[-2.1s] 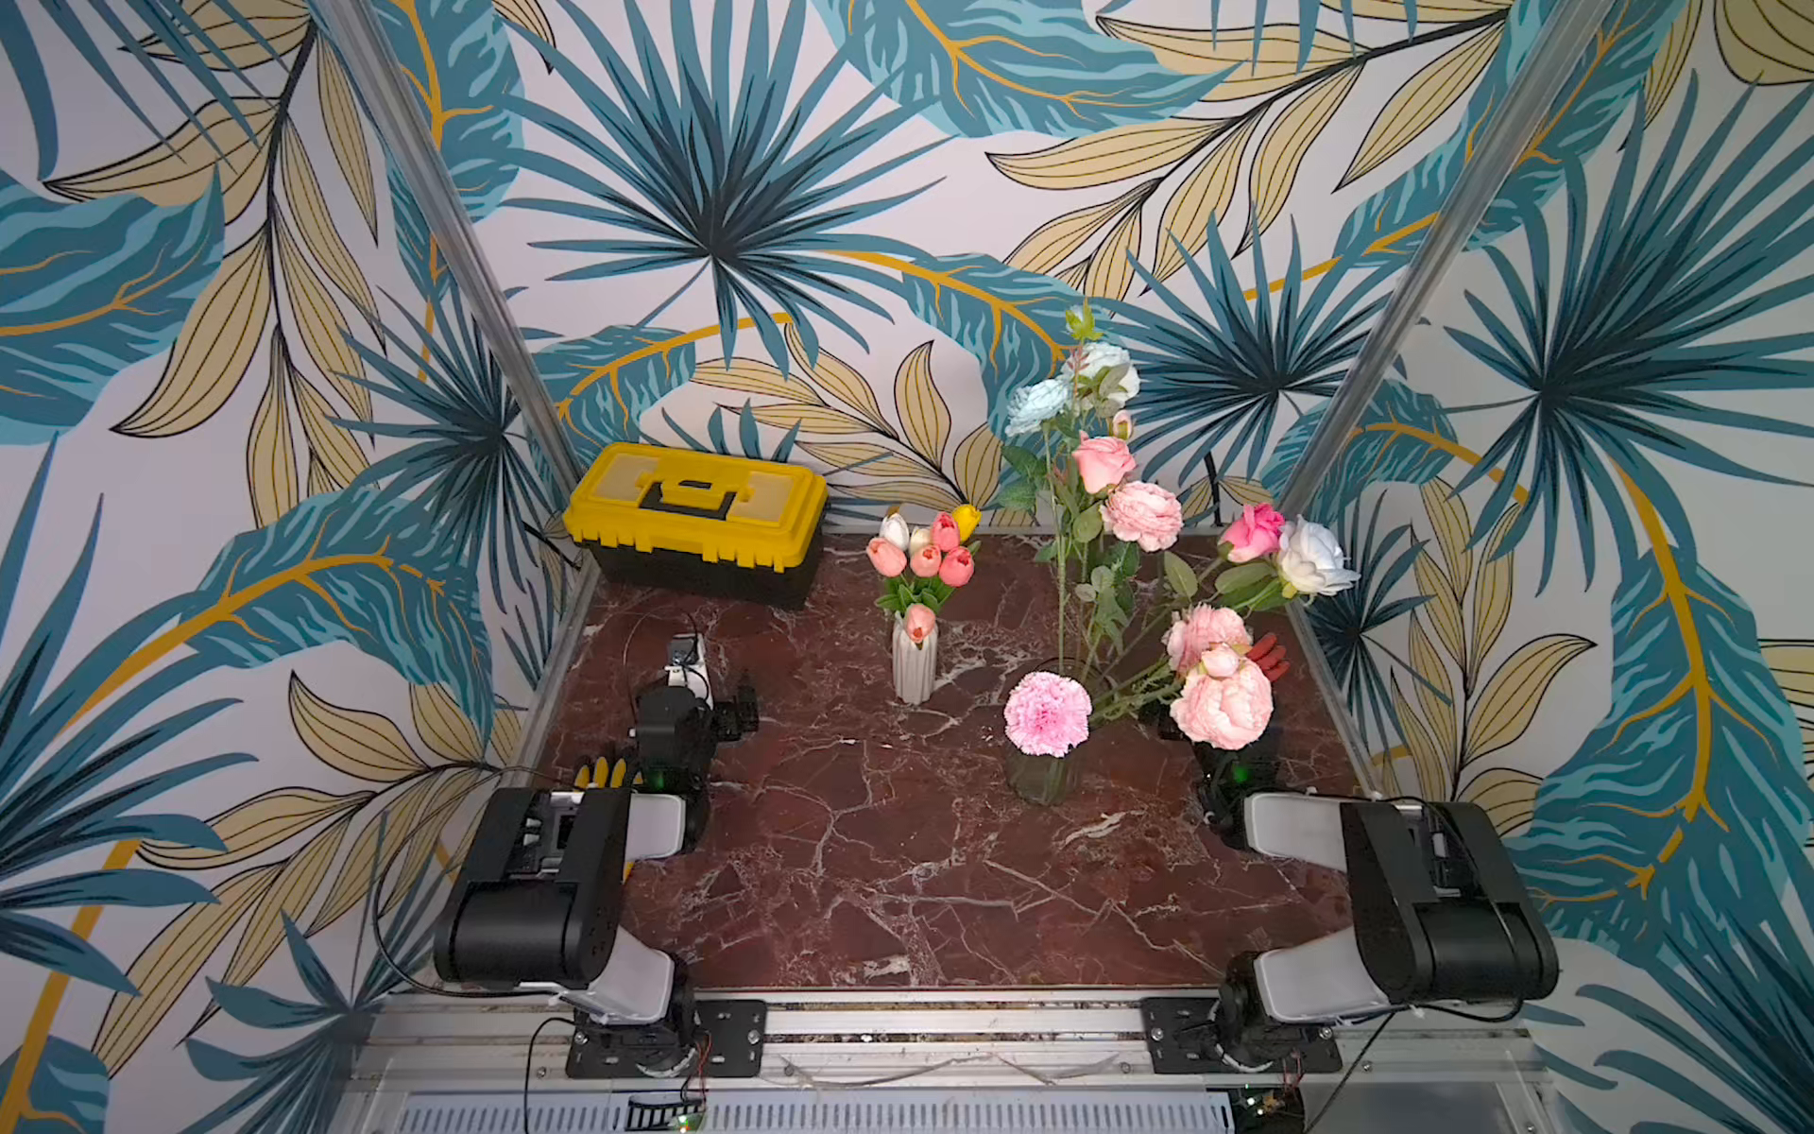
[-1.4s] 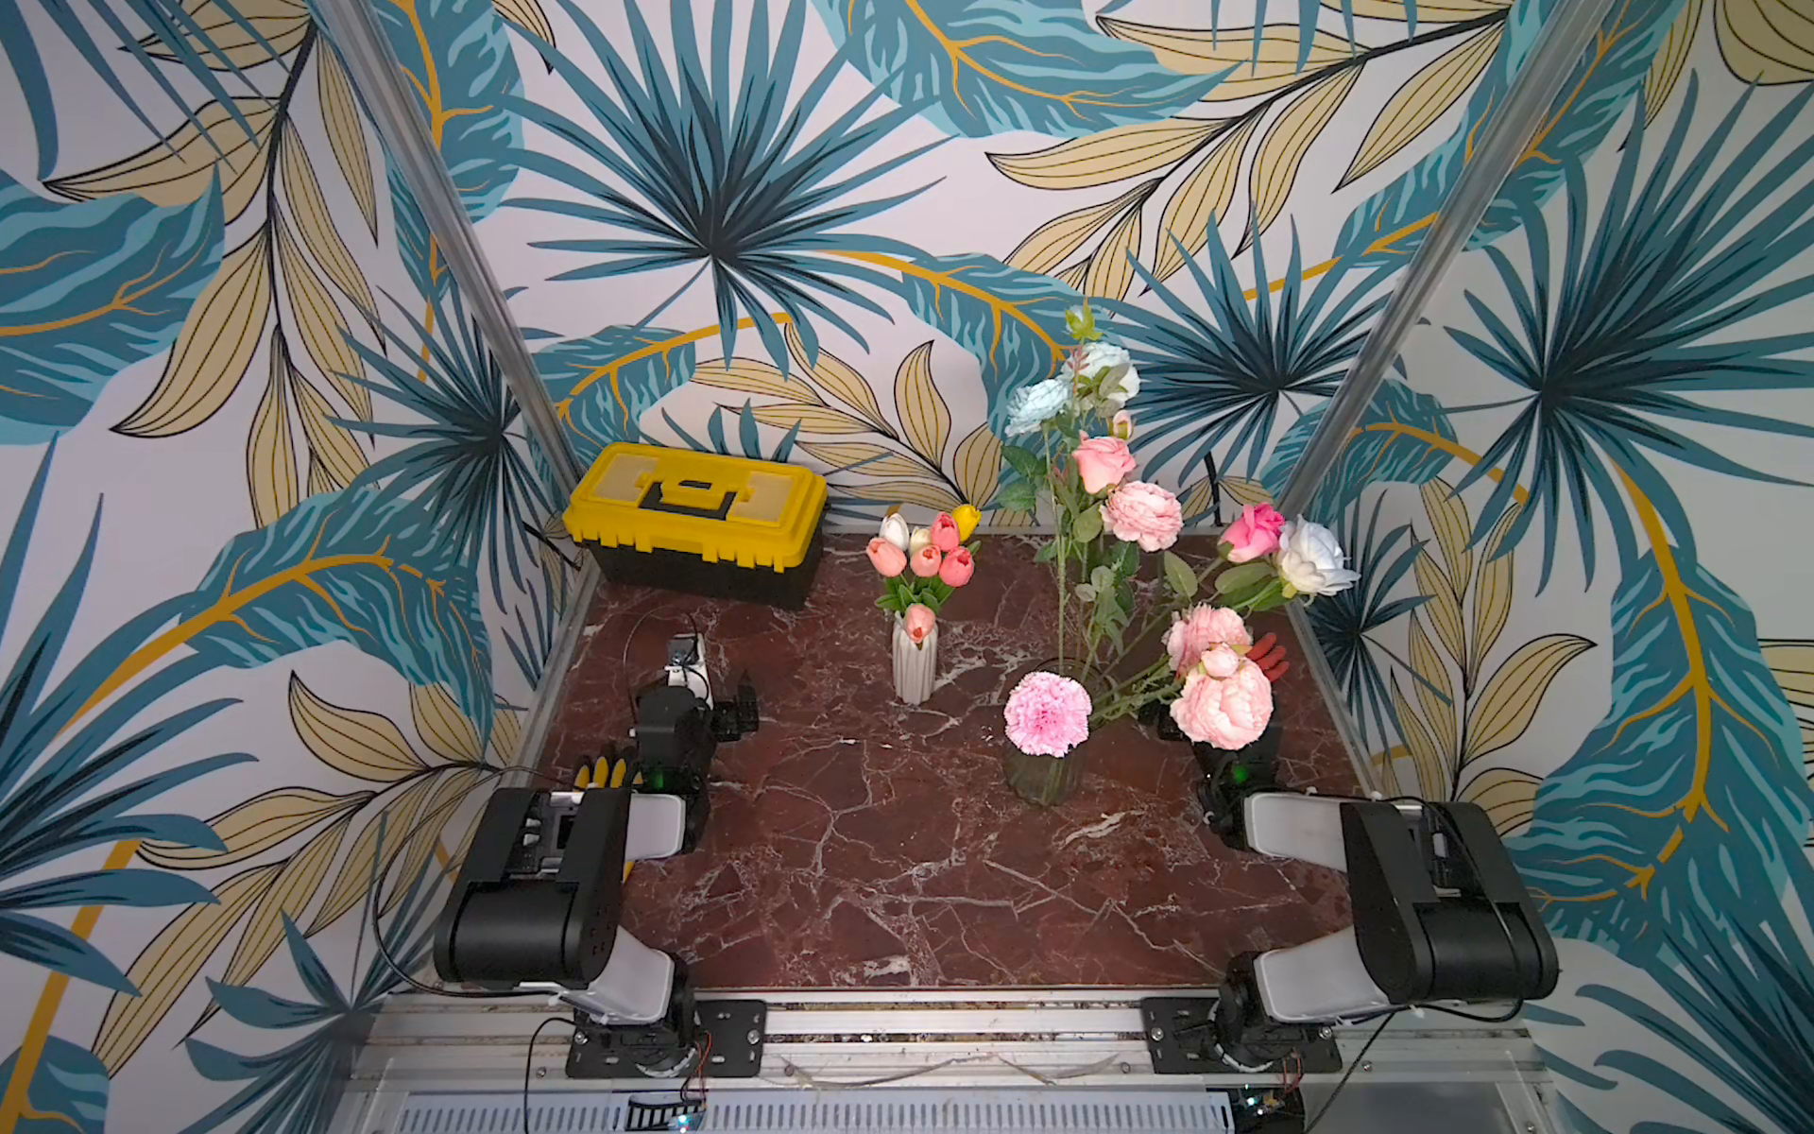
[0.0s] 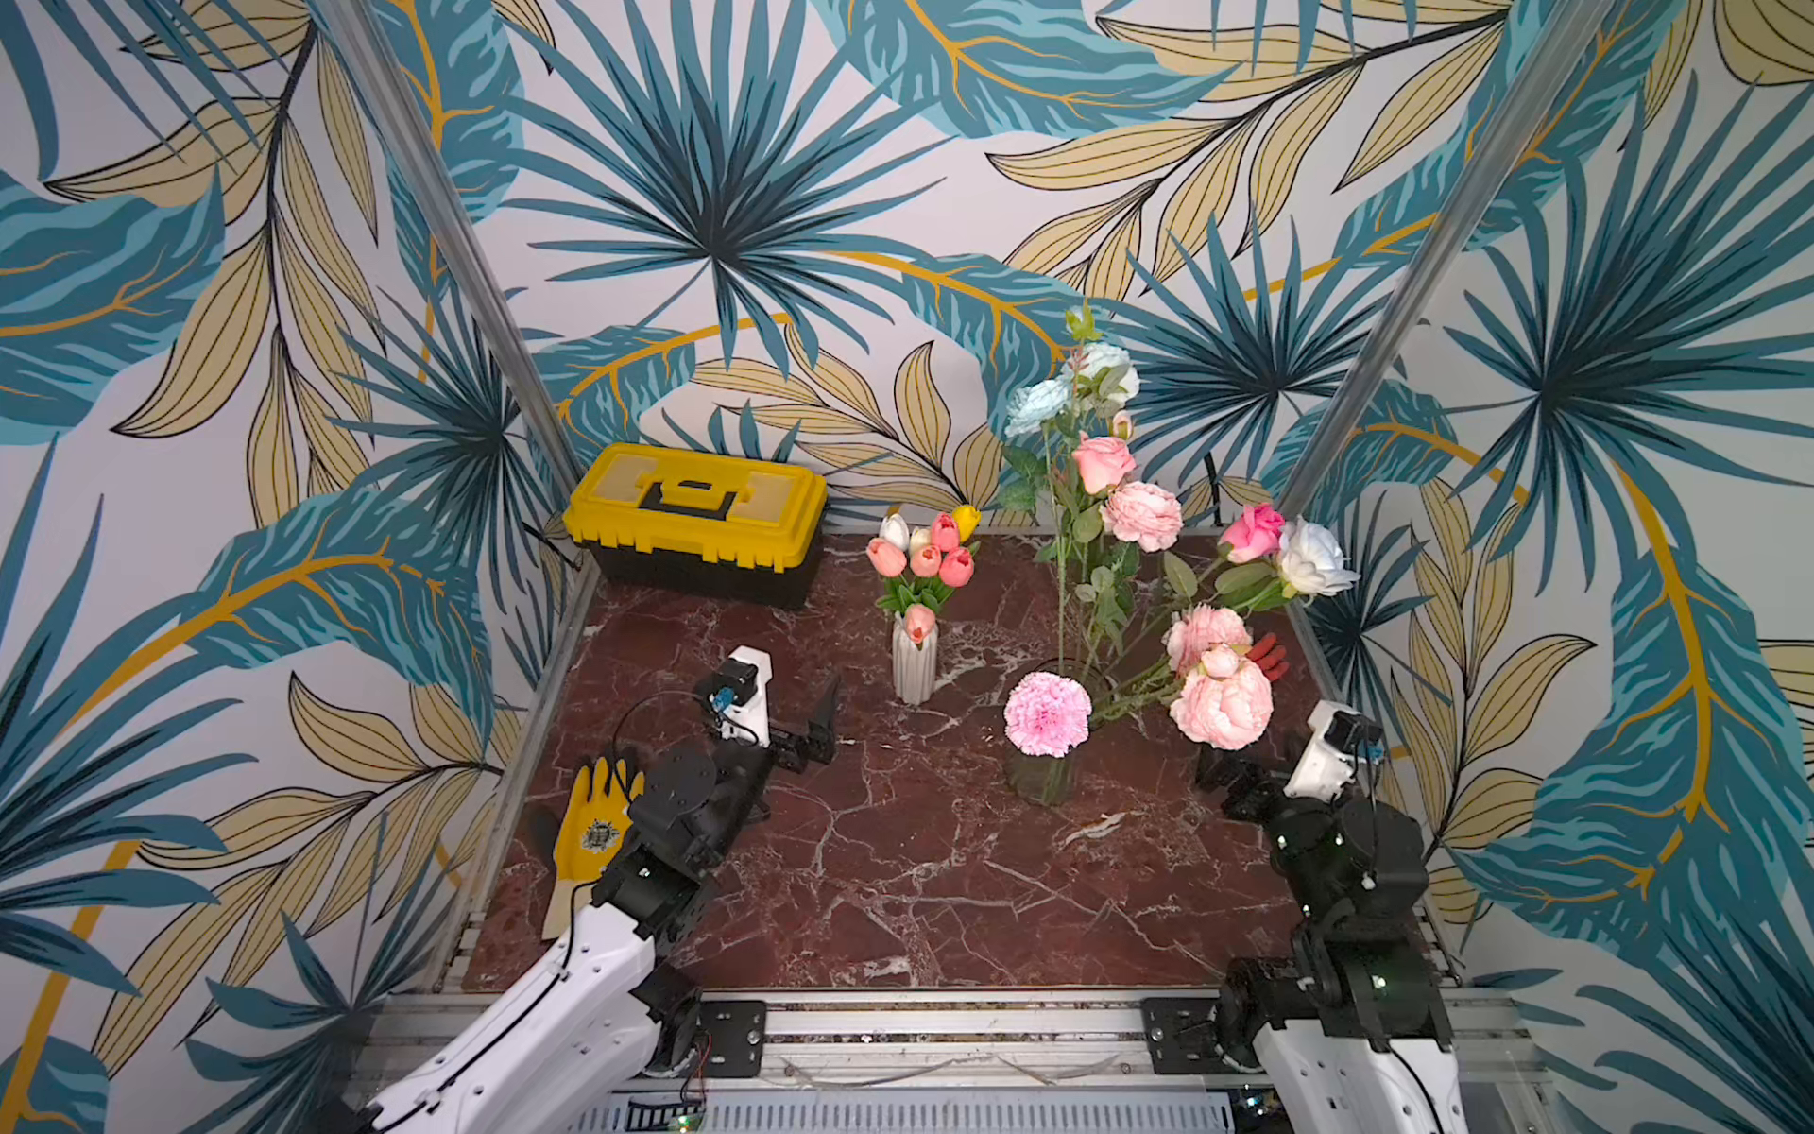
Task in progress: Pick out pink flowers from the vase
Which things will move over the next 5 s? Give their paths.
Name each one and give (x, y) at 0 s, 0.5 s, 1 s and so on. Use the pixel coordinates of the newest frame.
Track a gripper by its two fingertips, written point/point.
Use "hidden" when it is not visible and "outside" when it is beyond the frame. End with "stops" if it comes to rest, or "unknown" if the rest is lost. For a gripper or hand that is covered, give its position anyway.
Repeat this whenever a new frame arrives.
left gripper: (774, 669)/(839, 680) (807, 706)/(857, 714) (837, 739)/(870, 747) (850, 747)/(872, 753) (875, 771)/(898, 778) (869, 780)/(894, 788) (861, 785)/(883, 794) stops
right gripper: (1202, 720)/(1258, 709) (1222, 765)/(1262, 754) (1247, 804)/(1269, 793) (1251, 811)/(1265, 799) (1182, 745)/(1211, 729) (1171, 730)/(1206, 713) (1156, 732)/(1190, 722) (1139, 729)/(1170, 716) (1165, 742)/(1193, 731) (1141, 717)/(1167, 705) (1141, 708)/(1163, 700)

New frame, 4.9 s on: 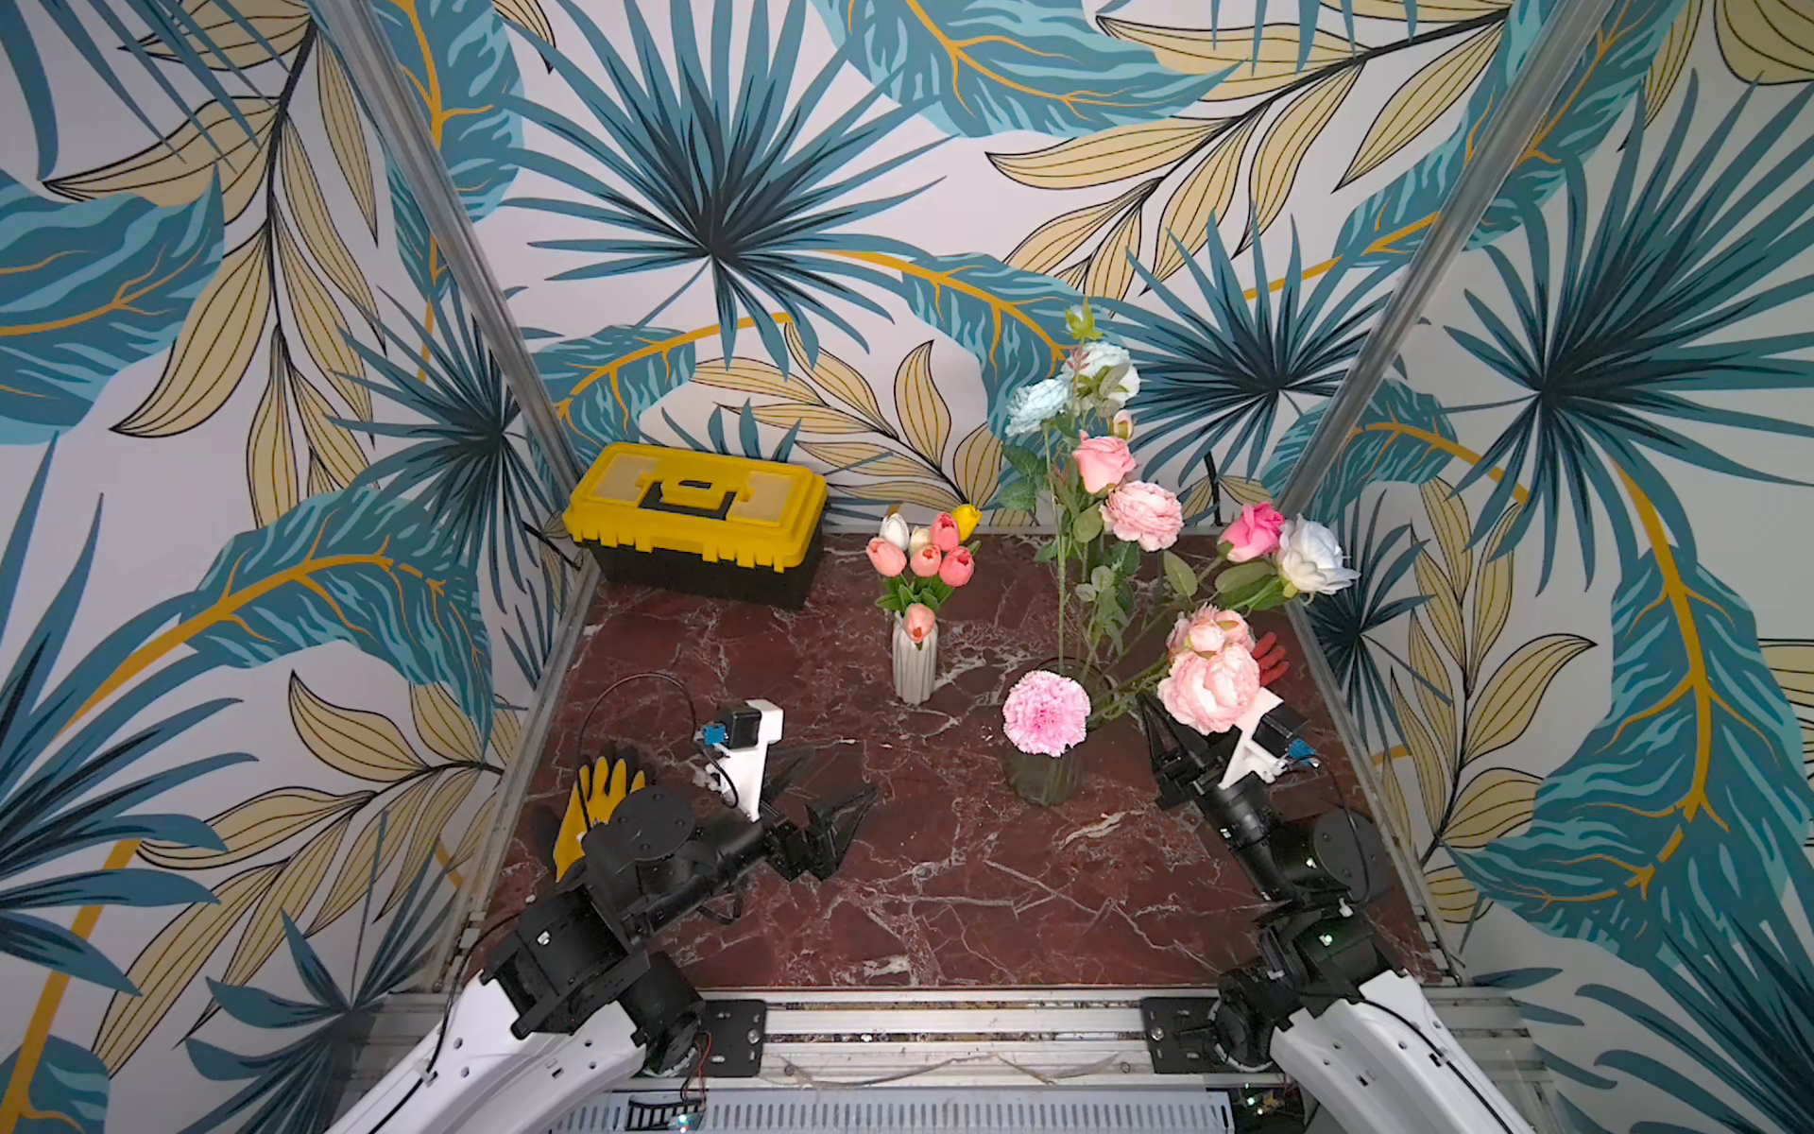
pale pink peony stem: (1173, 680) (1178, 687) (1167, 667) (1185, 643) (1223, 614) (1264, 584) (1312, 584) (1395, 607) (1247, 621) (1161, 602) (1091, 593)
left gripper: (856, 785)/(879, 791) (854, 785)/(876, 791) (846, 787)/(868, 791) (853, 790)/(873, 794) (866, 794)/(888, 798) (879, 794)/(901, 799) (887, 788)/(913, 794) (896, 785)/(921, 788) (913, 782)/(938, 788) (947, 770)/(968, 783) (973, 751)/(983, 779)
right gripper: (1139, 706)/(1162, 697) (1149, 722)/(1172, 714) (1129, 690)/(1144, 681) (1154, 653)/(1163, 647) (1194, 616)/(1202, 610) (1233, 581)/(1242, 576) (1275, 584)/(1284, 578) (1346, 598)/(1355, 593) (1213, 624)/(1222, 618) (1145, 611)/(1151, 605) (1072, 608)/(1078, 602)

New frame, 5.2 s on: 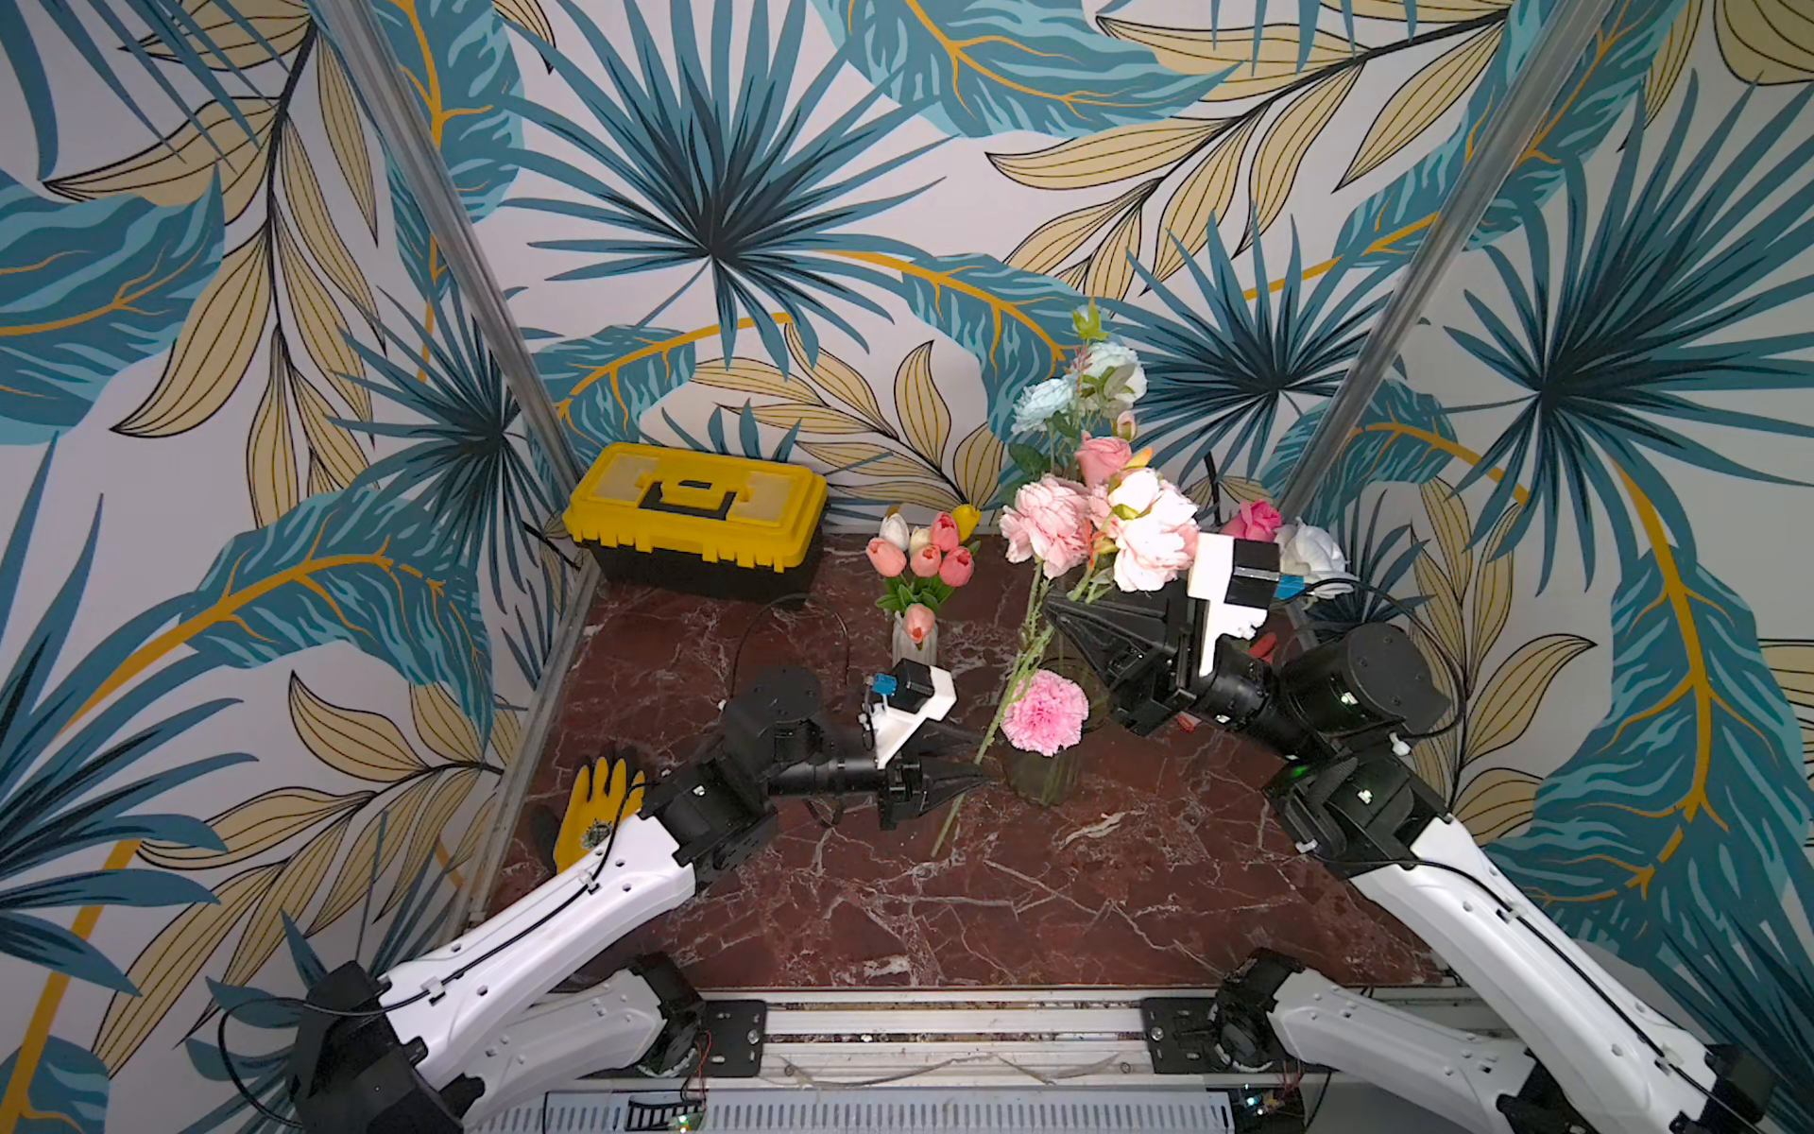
pale pink peony stem: (1063, 590) (943, 537) (819, 497) (819, 543) (847, 628) (835, 697) (807, 709) stops
left gripper: (984, 743)/(989, 777) (922, 709)/(926, 718) (838, 660)/(844, 666) (819, 651)/(828, 654) (836, 691)/(845, 694) (825, 746)/(837, 748) (801, 760)/(816, 762) (790, 765)/(825, 766) (806, 737)/(856, 743) stops
right gripper: (1043, 607)/(1049, 601) (1026, 608)/(1037, 573) (1051, 596)/(1072, 550) (1107, 585)/(1135, 552) (1131, 606)/(1161, 576) (1130, 636)/(1159, 608) (1127, 642)/(1160, 616) (1138, 650)/(1170, 622) (1143, 668)/(1175, 641) (1077, 748)/(1100, 714) (1049, 748)/(1066, 714)

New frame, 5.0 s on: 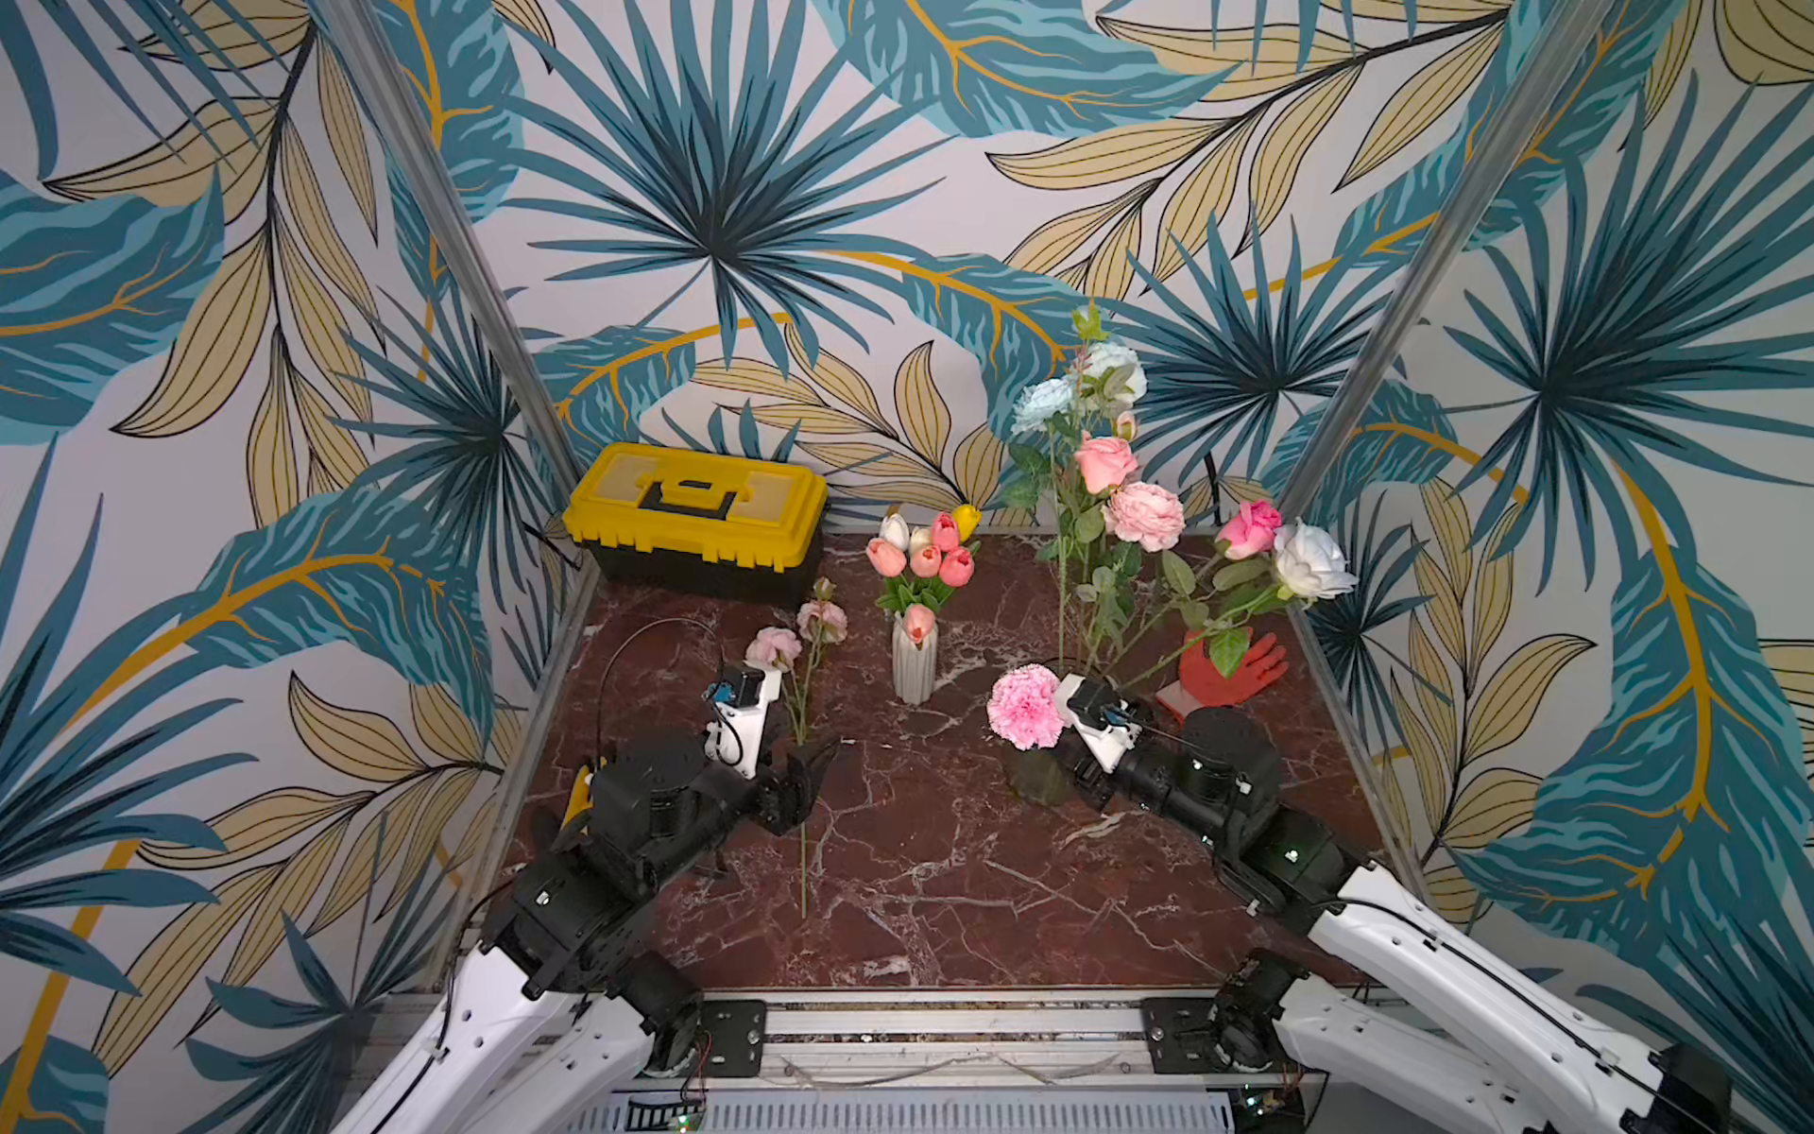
pink carnation: (1032, 720) (1016, 703) (1005, 687) (1016, 666) (1054, 624) (1107, 552) (1077, 542) (1017, 573) (957, 576) (889, 562) (816, 595)
left gripper: (802, 734)/(842, 740) (803, 735)/(843, 741) (804, 737)/(844, 742) (805, 737)/(845, 743) (824, 737)/(862, 743) (868, 727)/(902, 731) (905, 697)/(936, 707) (942, 676)/(963, 703) (931, 666)/(944, 690) (890, 666)/(896, 673) (821, 692)/(832, 695)
right gripper: (1049, 748)/(1066, 714) (1033, 728)/(1047, 706) (1018, 708)/(1028, 696) (1016, 695)/(1025, 686) (1038, 661)/(1046, 652) (1077, 591)/(1083, 582) (1039, 590)/(1044, 583) (982, 627)/(988, 620) (964, 650)/(975, 632) (964, 665)/(986, 632) (1001, 680)/(1028, 645)

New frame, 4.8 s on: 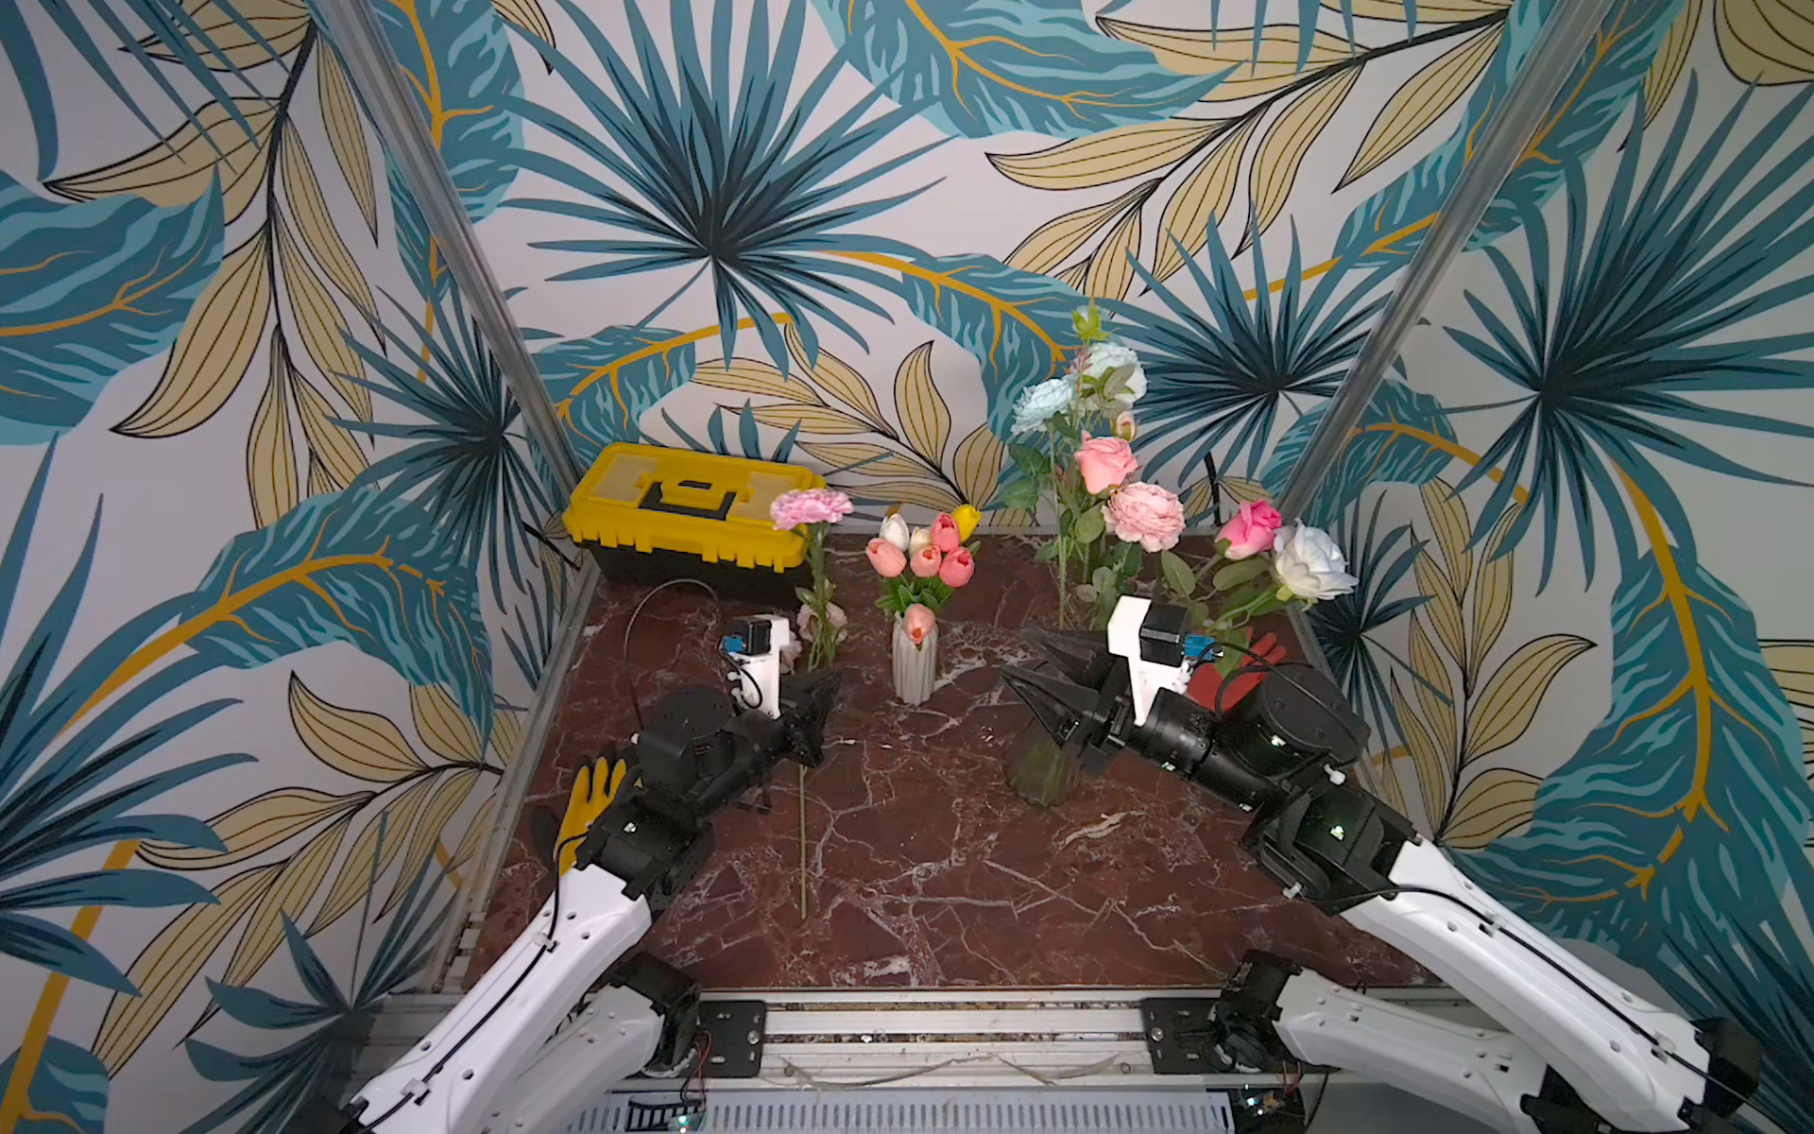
pink carnation: (813, 576) (820, 618) (828, 654) (832, 679) (848, 689) stops
left gripper: (830, 675)/(839, 678) (821, 704)/(832, 707) (824, 722)/(835, 724) (820, 740)/(835, 743) (805, 763)/(850, 763) (791, 740)/(836, 743) (825, 748)/(870, 748) (816, 737)/(862, 737) (806, 724)/(849, 725) (793, 715)/(833, 718) (791, 717)/(831, 720)
right gripper: (1001, 675)/(1026, 635) (1006, 684)/(1034, 650) (1016, 692)/(1045, 655) (1020, 695)/(1046, 658) (1017, 695)/(1043, 658) (1071, 646)/(1100, 621) (1185, 646)/(1202, 621) (1234, 643)/(1256, 616) (1221, 644)/(1249, 617) (1110, 650)/(1144, 628) (1107, 640)/(1143, 623)

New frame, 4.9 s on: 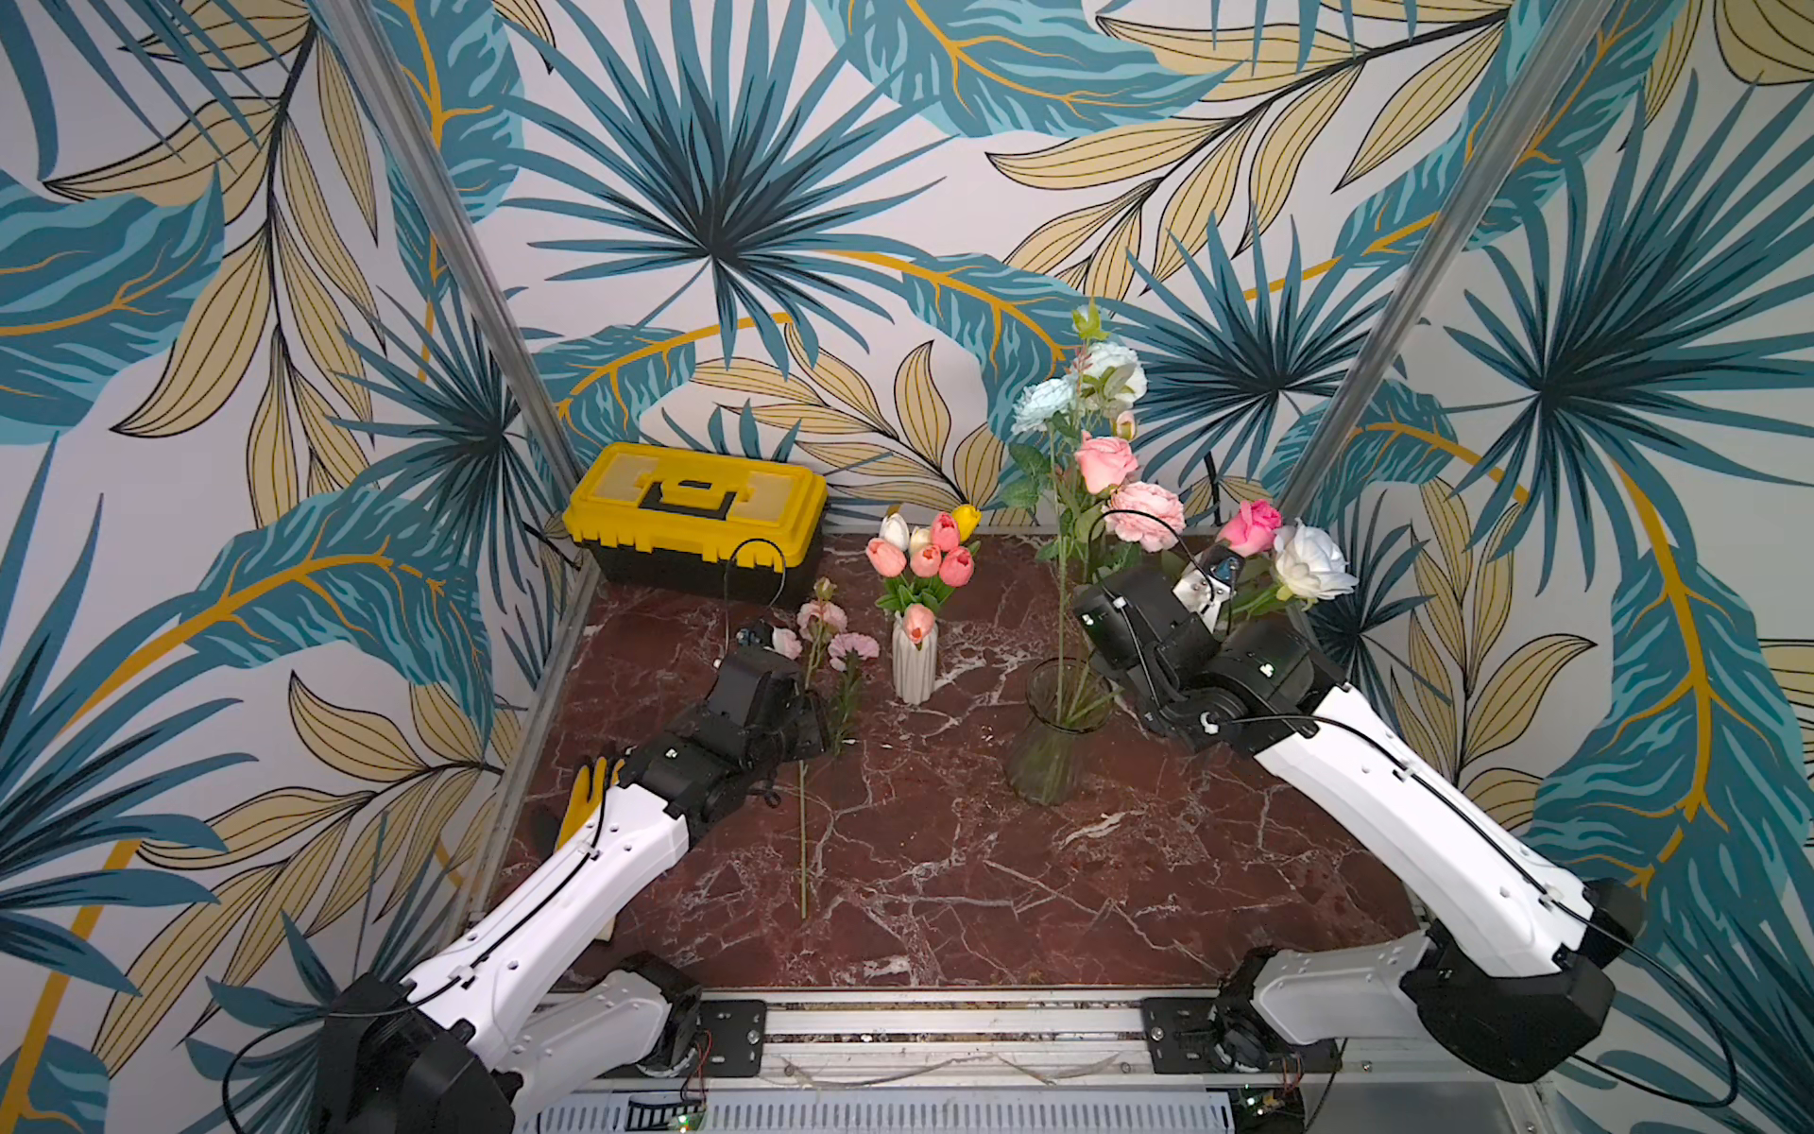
hot pink rose: (1202, 590) (1202, 590) (1205, 593) (1196, 584) (1199, 556) (1224, 473) (1278, 418) (1233, 398) (1045, 498) (994, 544) (979, 558)
left gripper: (791, 717)/(830, 720) (794, 717)/(833, 720) (799, 717)/(839, 720) (799, 717)/(839, 720) (799, 717)/(839, 720) (799, 714)/(842, 717) (794, 701)/(834, 704) (783, 684)/(823, 687) (854, 665)/(888, 678) (896, 668)/(921, 699) (914, 675)/(930, 704)
right gripper: (1105, 641)/(1142, 624) (1114, 635)/(1148, 621) (1134, 638)/(1151, 629) (1139, 635)/(1148, 629) (1142, 615)/(1151, 610) (1156, 558)/(1165, 553) (1186, 508)/(1194, 502) (1135, 489)/(1143, 483) (991, 572)/(996, 567) (943, 611)/(949, 605) (928, 625)/(934, 618)

